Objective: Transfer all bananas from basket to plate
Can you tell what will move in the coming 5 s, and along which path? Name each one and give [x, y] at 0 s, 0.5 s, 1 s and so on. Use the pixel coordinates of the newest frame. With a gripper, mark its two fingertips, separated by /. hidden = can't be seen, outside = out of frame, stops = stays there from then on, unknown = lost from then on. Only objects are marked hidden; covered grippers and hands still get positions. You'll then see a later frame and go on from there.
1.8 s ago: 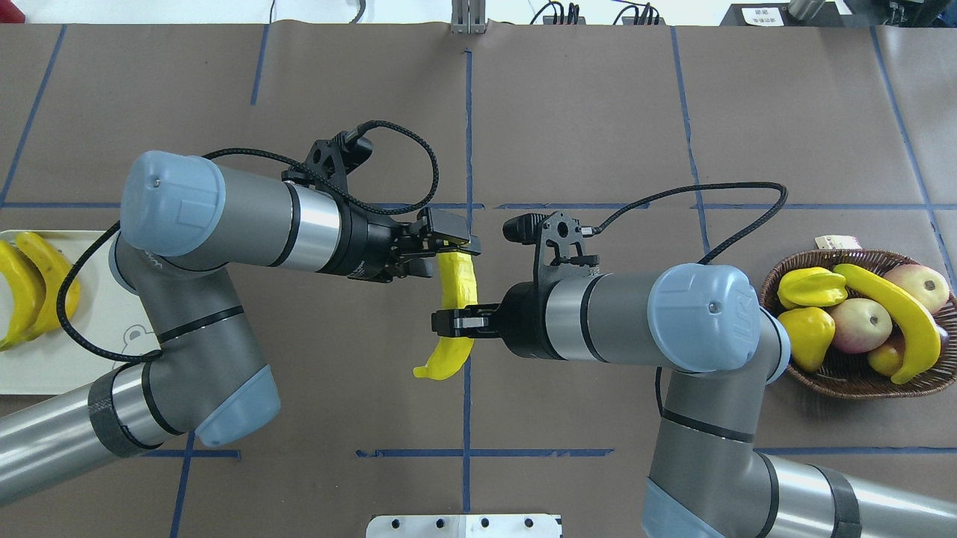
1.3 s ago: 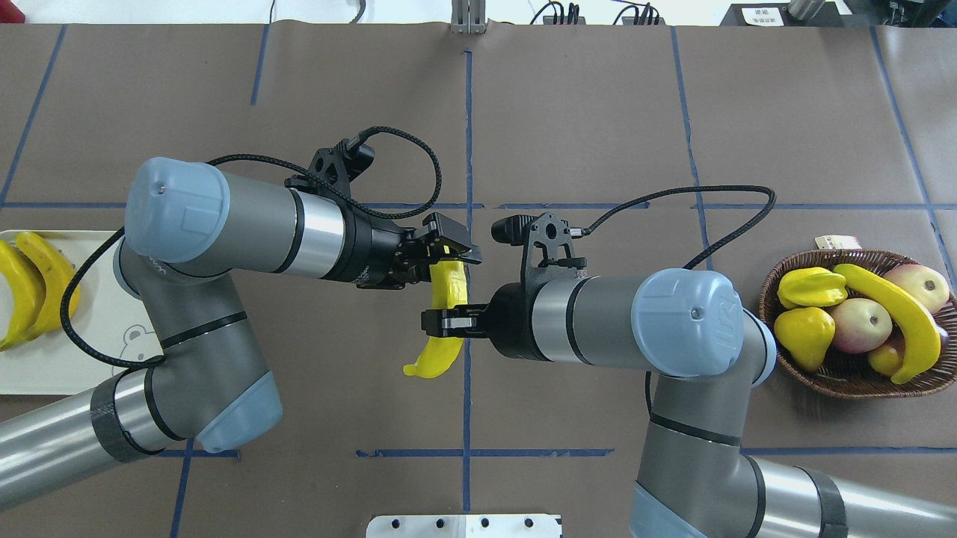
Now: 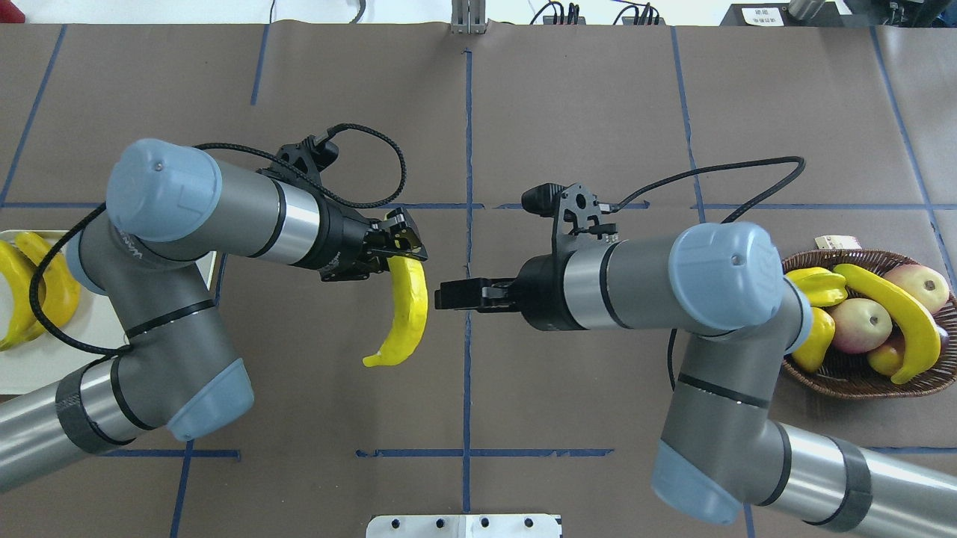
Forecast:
slim yellow banana: [404, 312] [313, 294] [236, 291] [142, 292] [95, 294] stops
robot's left gripper: [406, 266]/[425, 255] [307, 244]/[326, 232] [209, 250]/[230, 238] [116, 248]/[136, 235] [76, 258]/[95, 246] [74, 262]/[91, 249] [60, 260]/[91, 240] [46, 250]/[98, 218] [53, 243]/[106, 211] stops
robot's right gripper: [436, 301]/[493, 303] [523, 272]/[578, 279] [621, 260]/[672, 265] [721, 257]/[771, 253] [778, 262]/[827, 254] [788, 264]/[837, 255] [793, 261]/[841, 252] [854, 281]/[901, 264] [921, 328]/outside [921, 342]/outside [908, 352]/[956, 332]

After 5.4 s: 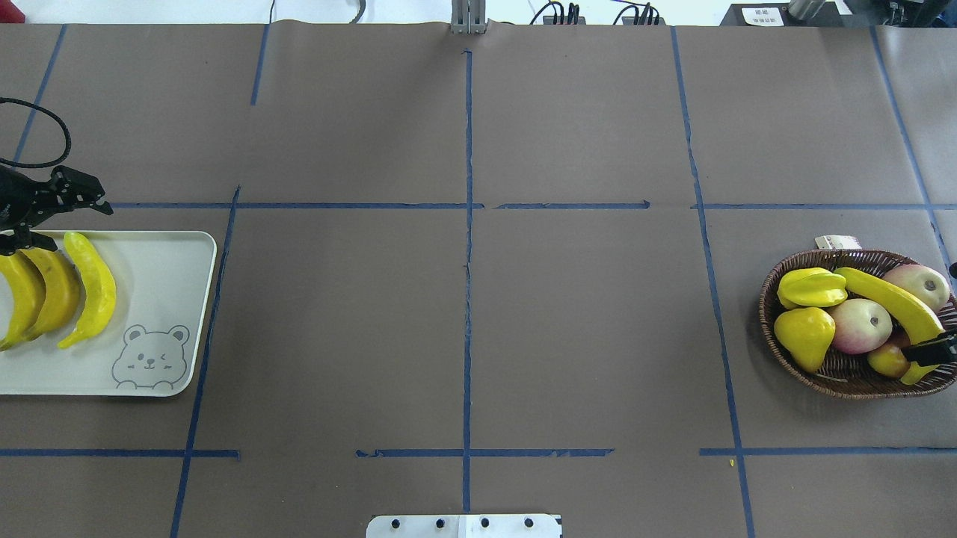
thick yellow banana: [903, 314] [900, 313] [898, 312] [907, 299] [914, 265] [886, 226] [783, 206] [634, 213] [542, 224] [505, 237] [469, 250]
robot's left gripper: [55, 243]/[107, 211] [55, 244]/[107, 211] [52, 246]/[105, 213] [52, 248]/[104, 216] [61, 244]/[112, 212] [114, 232]/[159, 195] [218, 214]/[258, 173] [286, 214]/[328, 171] [359, 233]/[401, 186] [395, 218]/[429, 161] [411, 230]/[445, 174]
robot's right gripper: [903, 356]/[944, 337] [902, 352]/[928, 340] [902, 349]/[925, 339] [914, 333]/[936, 323] [927, 294]/[951, 285] [891, 262]/[914, 253] [785, 237]/[806, 233] [624, 246]/[646, 245] [525, 257]/[550, 260] [472, 275]/[498, 278] [446, 288]/[472, 290]

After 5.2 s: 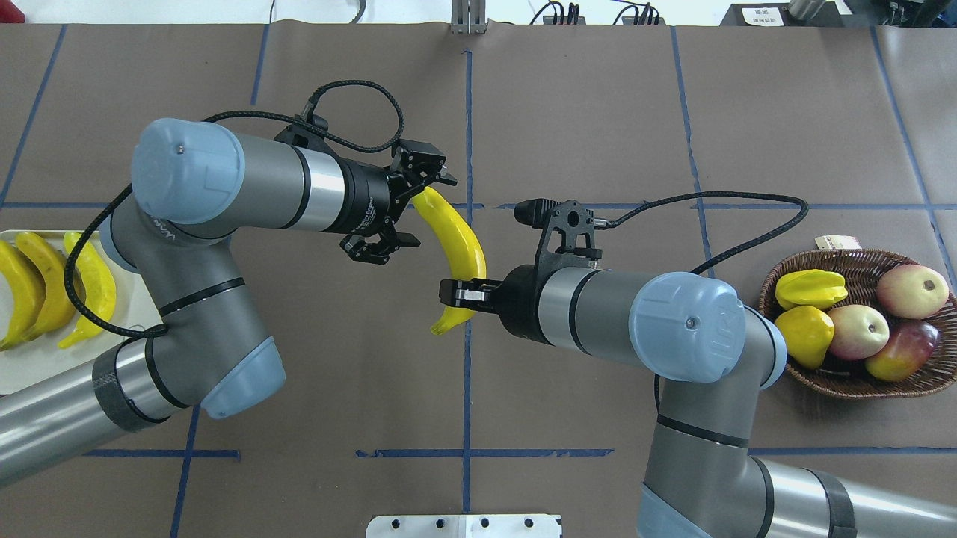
thick yellow banana: [458, 254] [456, 259] [456, 262] [453, 263] [436, 267] [379, 274] [272, 280] [181, 277] [114, 283] [116, 287] [118, 290]
robot's left gripper: [416, 237]/[450, 182] [425, 237]/[453, 188] [436, 225]/[449, 202] [434, 226]/[447, 203] [420, 229]/[434, 208] [364, 234]/[381, 216] [233, 241]/[254, 226] [122, 239]/[145, 226] [104, 251]/[125, 238] [78, 267]/[112, 247] [21, 259]/[77, 235]
robot's right gripper: [442, 289]/[468, 291] [438, 289]/[464, 291] [437, 288]/[464, 290] [439, 284]/[470, 287] [446, 273]/[505, 280] [507, 255]/[569, 266] [612, 259]/[677, 255] [721, 251]/[785, 233] [814, 245]/[873, 220] [824, 246]/[883, 220] [879, 245]/[936, 215]

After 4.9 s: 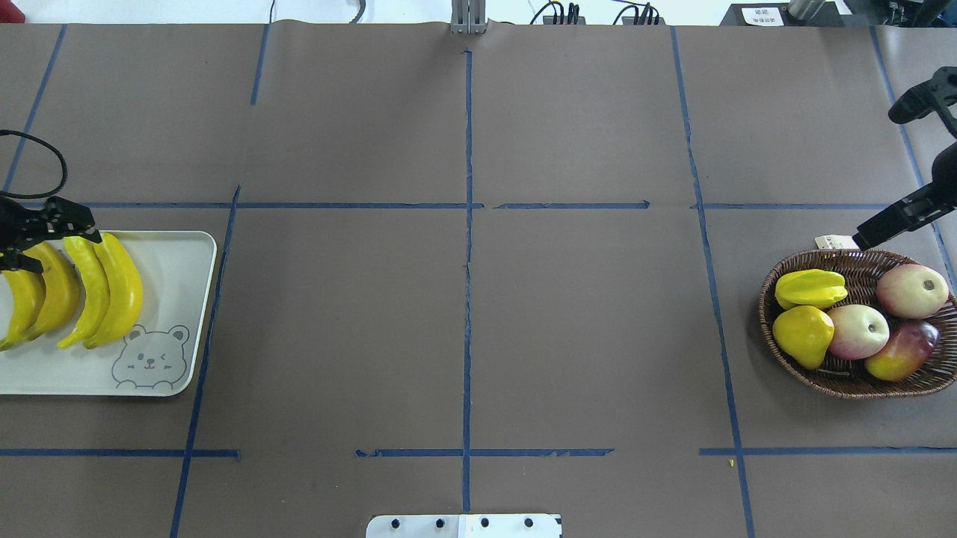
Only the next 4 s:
robot's left gripper: [44, 267]/[98, 239] outside outside outside outside outside stops
robot's right gripper: [857, 245]/[915, 217] outside outside outside outside stops

